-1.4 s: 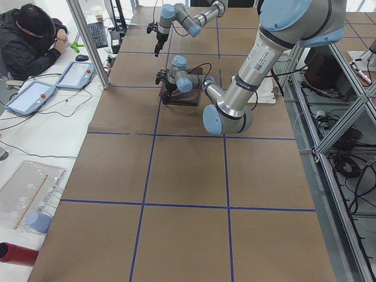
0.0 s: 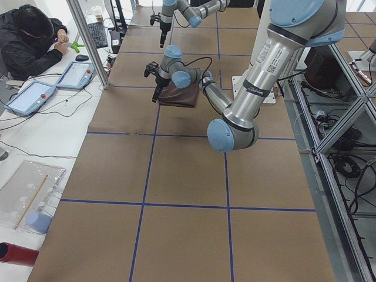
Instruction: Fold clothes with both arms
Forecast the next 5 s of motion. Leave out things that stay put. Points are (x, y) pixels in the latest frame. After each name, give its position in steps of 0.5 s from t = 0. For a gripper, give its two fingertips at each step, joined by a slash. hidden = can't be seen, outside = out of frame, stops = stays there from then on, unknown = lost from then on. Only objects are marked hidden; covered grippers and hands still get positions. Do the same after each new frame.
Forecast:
robot's left gripper: (153, 102)/(158, 93) (159, 113)/(167, 103) (157, 141)/(169, 130) (164, 174)/(172, 157) (184, 203)/(189, 182) (188, 209)/(192, 188) (185, 205)/(190, 184) (183, 203)/(189, 182) (184, 203)/(190, 182) stops
robot's right gripper: (162, 48)/(164, 41) (171, 23)/(169, 16) (187, 8)/(185, 2) (193, 7)/(192, 2) stops

